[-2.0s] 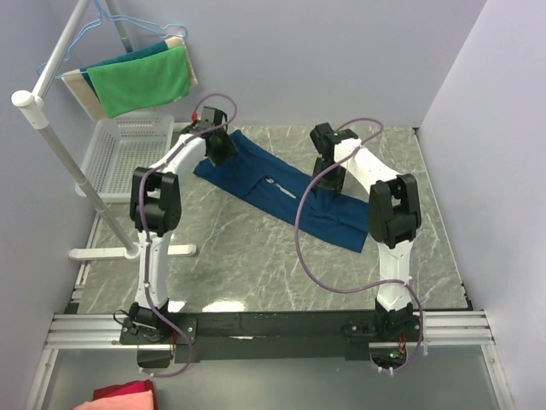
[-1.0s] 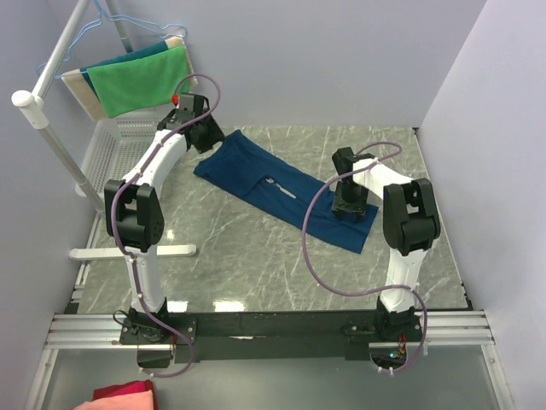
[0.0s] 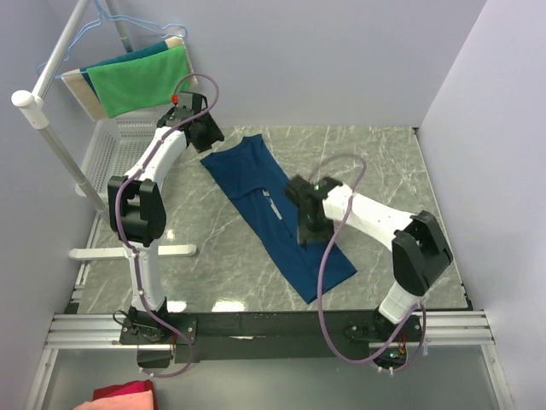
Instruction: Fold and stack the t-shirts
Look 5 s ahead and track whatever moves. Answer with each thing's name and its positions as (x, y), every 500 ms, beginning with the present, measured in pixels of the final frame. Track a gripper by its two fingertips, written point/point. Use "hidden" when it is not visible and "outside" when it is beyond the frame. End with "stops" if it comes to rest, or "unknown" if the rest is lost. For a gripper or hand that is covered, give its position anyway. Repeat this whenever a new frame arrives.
dark blue t-shirt: (279, 217) (279, 217) (279, 217) (279, 217) (279, 217) (280, 217) (286, 215) (296, 212) (304, 211) stops
robot's left gripper: (213, 146)/(223, 138) (212, 155)/(222, 148) (211, 163)/(222, 156) (210, 164)/(221, 157) (215, 166)/(226, 159) (214, 168)/(225, 161) (214, 169)/(225, 162) (232, 170)/(243, 165) (256, 186)/(268, 182) (264, 187)/(276, 183) (276, 183)/(287, 179)
robot's right gripper: (307, 250)/(324, 249) (271, 197)/(289, 192) (253, 180)/(270, 173) (246, 174)/(264, 167) (248, 173)/(266, 167) (252, 179)/(270, 175) (280, 176)/(297, 173) (296, 172)/(312, 173) (305, 170)/(320, 174) (308, 160)/(321, 165) (312, 139)/(326, 144)

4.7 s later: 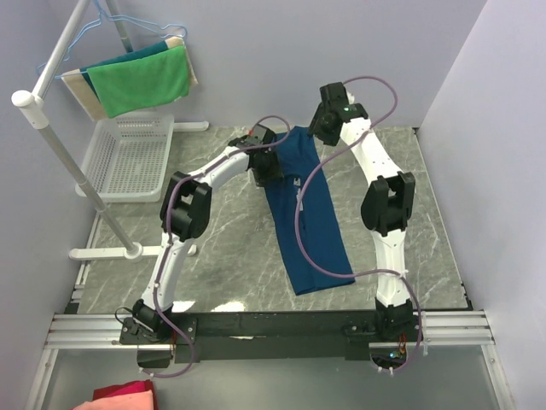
dark blue t-shirt: (306, 211) (304, 210) (292, 205) (289, 203) (289, 203) (289, 203) (289, 203) (289, 203) (289, 203) (285, 205) (281, 208)
robot's left gripper: (273, 185)/(284, 181) (271, 182)/(282, 177) (255, 170)/(266, 165) (246, 181)/(259, 177) (254, 230)/(268, 225) (270, 268)/(283, 264) (272, 277)/(283, 272) (273, 282)/(286, 277) (282, 280)/(289, 277) (279, 280)/(279, 280) (258, 290)/(258, 290)
robot's right gripper: (310, 136)/(324, 142) (314, 154)/(328, 159) (316, 157)/(329, 161) (324, 172)/(338, 176) (332, 217)/(347, 223) (327, 254)/(341, 260) (327, 263)/(340, 268) (324, 269)/(336, 273) (327, 270)/(328, 271) (323, 276)/(323, 276) (306, 289)/(306, 289)

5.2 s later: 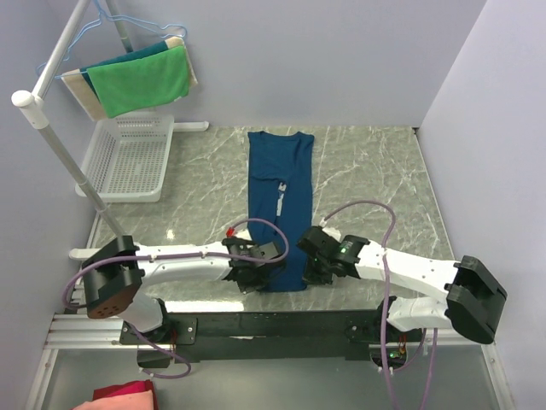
dark blue t-shirt: (280, 210) (279, 196) (279, 186) (279, 179) stops
robot's left gripper: (258, 286)/(258, 286) (252, 248)/(252, 248) (255, 205)/(255, 205) (258, 186)/(258, 186) (241, 183)/(262, 175) (237, 177)/(258, 169) (257, 187)/(257, 187) (262, 189)/(262, 189) (264, 175)/(264, 175) (248, 166)/(251, 165) (238, 201)/(248, 196)
robot's right gripper: (305, 282)/(305, 282) (304, 244)/(304, 244) (301, 203)/(301, 203) (298, 191)/(298, 191) (301, 180)/(311, 186) (303, 174)/(308, 177) (296, 193)/(296, 193) (293, 200)/(293, 200) (298, 177)/(298, 177) (309, 168)/(312, 170) (312, 200)/(322, 206)

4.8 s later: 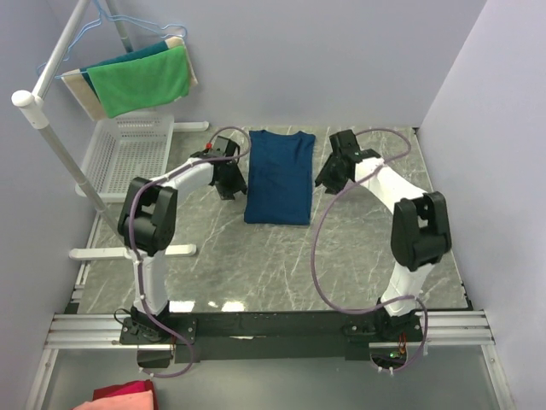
dark blue t-shirt: (279, 179) (279, 179) (280, 179) (279, 182) (275, 194) (270, 204) (266, 210) (264, 208) (263, 202) (262, 198) (262, 197)
robot's left gripper: (236, 196)/(246, 191) (240, 209)/(250, 204) (244, 210)/(253, 205) (254, 212)/(254, 212) (247, 223)/(247, 223) (241, 252)/(241, 252) (227, 244)/(227, 244) (229, 227)/(229, 227) (230, 192)/(230, 192) (224, 174)/(236, 165) (227, 164)/(235, 158)
robot's right gripper: (316, 187)/(325, 192) (305, 211)/(314, 216) (300, 219)/(308, 223) (301, 224)/(301, 224) (304, 232)/(304, 232) (301, 251)/(301, 251) (301, 248)/(301, 248) (295, 214)/(295, 214) (288, 185)/(288, 185) (285, 165)/(294, 169) (286, 170)/(292, 172)

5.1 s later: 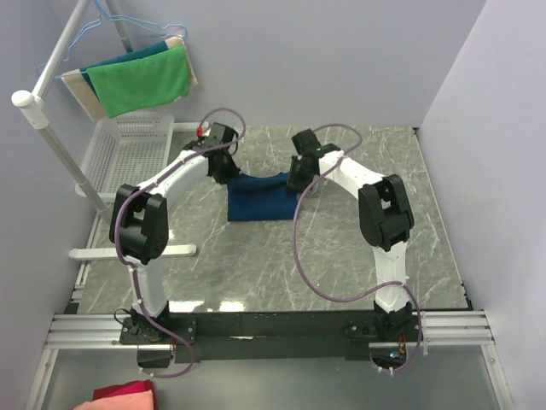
dark blue t-shirt: (262, 197) (262, 197) (262, 195) (262, 193) (262, 193) (262, 193) (263, 192) (314, 166) (345, 161) (374, 157) (398, 155)
robot's left gripper: (233, 180)/(237, 177) (248, 199)/(248, 199) (238, 178)/(238, 178) (229, 179)/(231, 177) (209, 179)/(211, 177) (204, 177)/(207, 175) (202, 180)/(205, 178) (201, 183)/(204, 180) (204, 179)/(207, 177) (214, 174)/(216, 173) (221, 169)/(223, 168)
robot's right gripper: (286, 191)/(292, 193) (279, 192)/(283, 193) (274, 177)/(278, 179) (287, 173)/(295, 176) (287, 194)/(303, 198) (278, 197)/(286, 200) (282, 199)/(283, 199) (332, 168)/(333, 168) (387, 168)/(388, 168) (412, 163)/(413, 163) (416, 150)/(431, 152)

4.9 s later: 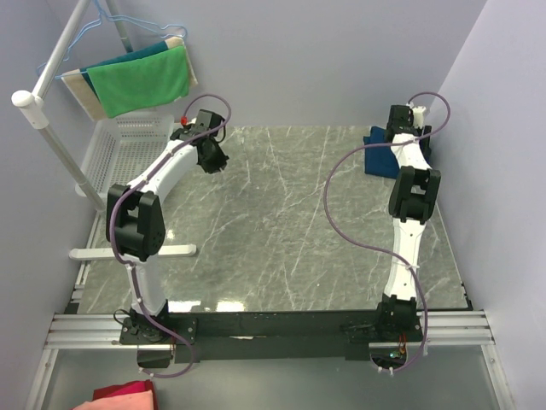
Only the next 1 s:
robot's left gripper: (221, 169)/(223, 168) (212, 177)/(232, 165) (207, 179)/(233, 167)
robot's right gripper: (415, 151)/(430, 153) (406, 131)/(423, 135) (347, 141)/(366, 143)

